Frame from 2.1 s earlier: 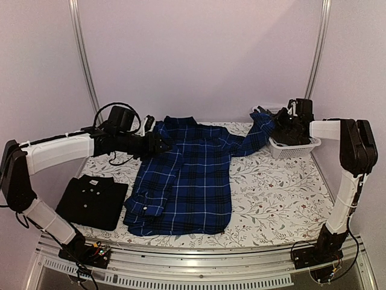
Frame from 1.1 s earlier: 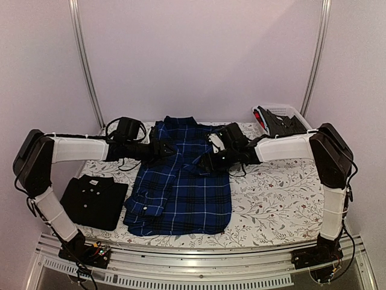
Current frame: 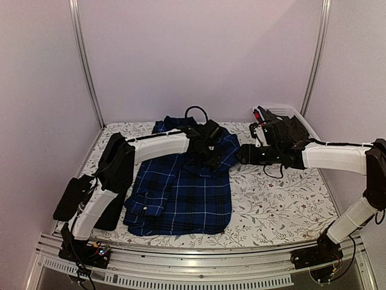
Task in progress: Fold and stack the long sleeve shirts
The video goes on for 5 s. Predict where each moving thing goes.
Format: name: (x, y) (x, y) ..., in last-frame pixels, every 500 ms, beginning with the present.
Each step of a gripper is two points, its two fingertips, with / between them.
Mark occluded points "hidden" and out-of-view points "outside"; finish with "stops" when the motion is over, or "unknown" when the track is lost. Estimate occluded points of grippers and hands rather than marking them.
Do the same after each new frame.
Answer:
robot's left gripper: (202, 160)/(217, 164) (204, 163)/(213, 166) (204, 150)/(204, 150) (172, 105)/(172, 105) (154, 103)/(154, 103) (152, 94)/(152, 94) (154, 95)/(154, 95) (155, 91)/(155, 91) (155, 87)/(155, 87) (150, 81)/(150, 81) (147, 81)/(147, 81)
robot's right gripper: (236, 155)/(249, 156) (237, 153)/(250, 155) (237, 157)/(248, 159) (231, 172)/(242, 173) (222, 189)/(229, 189) (238, 187)/(238, 187) (244, 192)/(252, 192) (248, 208)/(255, 208) (249, 208)/(249, 208) (235, 211)/(235, 211) (220, 207)/(220, 207)

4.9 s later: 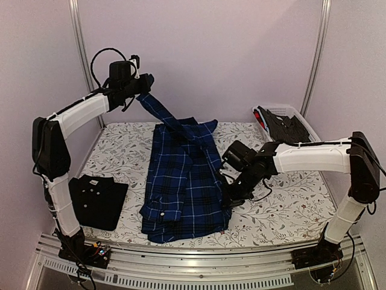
blue plaid long sleeve shirt: (183, 178) (182, 178) (187, 168) (185, 166) (185, 170) stops
robot's left gripper: (148, 81)/(148, 81) (146, 78)/(146, 78) (143, 70)/(143, 70) (135, 71)/(135, 71) (128, 91)/(128, 91) (128, 86)/(128, 86) (129, 88)/(129, 88) stops
robot's right gripper: (222, 209)/(222, 209) (213, 217)/(213, 217) (231, 197)/(231, 197) (219, 192)/(219, 192) (211, 202)/(215, 201) (225, 193)/(232, 191) (239, 199)/(244, 198) (232, 192)/(238, 190) (230, 194)/(234, 192) (234, 193)/(234, 193) (238, 197)/(238, 197)

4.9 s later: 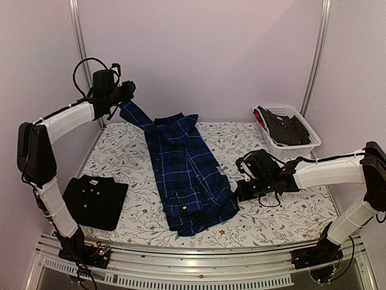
robot's left gripper: (130, 88)/(130, 88) (130, 90)/(130, 90) (134, 90)/(134, 90) (146, 106)/(146, 106) (151, 112)/(151, 112) stops
robot's right gripper: (236, 193)/(236, 193) (241, 200)/(242, 200) (240, 205)/(247, 203) (219, 185)/(224, 184) (224, 205)/(231, 203) (212, 211)/(218, 208) (213, 218)/(222, 213) (217, 213)/(220, 212) (215, 214)/(219, 212) (216, 218)/(219, 216) (217, 215)/(217, 215)

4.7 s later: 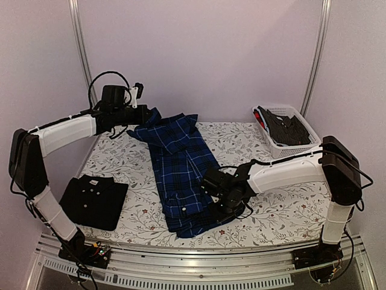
blue plaid long sleeve shirt: (187, 174) (187, 174) (185, 175) (186, 176) (189, 182) stops
robot's left gripper: (152, 114)/(152, 114) (151, 114)/(151, 114) (151, 102)/(151, 102) (161, 93)/(161, 93) (200, 150)/(200, 150) (199, 163)/(204, 167) (159, 148)/(167, 145) (160, 153)/(168, 150) stops
robot's right gripper: (218, 217)/(218, 217) (216, 212)/(216, 212) (211, 216)/(211, 216) (206, 219)/(214, 215) (224, 164)/(237, 164) (220, 175)/(230, 174) (208, 184)/(216, 183) (207, 189)/(215, 187) (212, 189)/(212, 189) (218, 182)/(218, 182) (224, 197)/(224, 197)

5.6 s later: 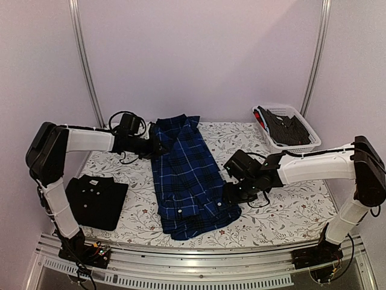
blue plaid long sleeve shirt: (189, 182) (189, 182) (189, 184) (192, 198) (194, 208) stops
robot's left gripper: (164, 153)/(168, 151) (178, 146)/(182, 145) (179, 150)/(182, 149) (187, 167)/(190, 166) (185, 149)/(190, 148) (187, 144)/(190, 143) (186, 133)/(191, 131) (177, 130)/(183, 126) (190, 132)/(198, 129) (191, 148)/(201, 146) (196, 148)/(199, 147)
robot's right gripper: (223, 200)/(236, 198) (223, 191)/(235, 190) (226, 202)/(231, 202) (233, 234)/(236, 233) (232, 180)/(243, 180) (223, 155)/(230, 155) (221, 151)/(228, 152) (210, 143)/(215, 143) (212, 141)/(216, 142) (210, 142)/(214, 142) (208, 139)/(211, 139)

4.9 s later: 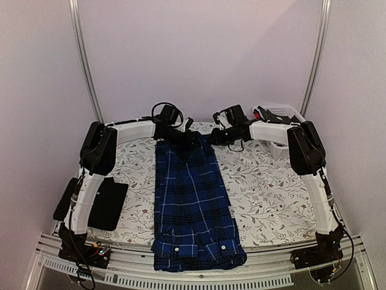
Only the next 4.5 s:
robot's left gripper: (195, 148)/(200, 147) (195, 150)/(195, 150) (191, 145)/(191, 145) (191, 145)/(191, 145) (189, 143)/(193, 142) (188, 143)/(194, 142) (186, 147)/(189, 146) (183, 141)/(190, 139) (165, 133)/(174, 130) (166, 150)/(174, 147)
robot's right gripper: (208, 141)/(212, 141) (206, 138)/(210, 139) (206, 138)/(210, 138) (203, 135)/(205, 135) (197, 143)/(201, 144) (195, 130)/(204, 132) (203, 129)/(208, 131) (202, 160)/(207, 161) (202, 152)/(207, 153) (201, 153)/(206, 153)

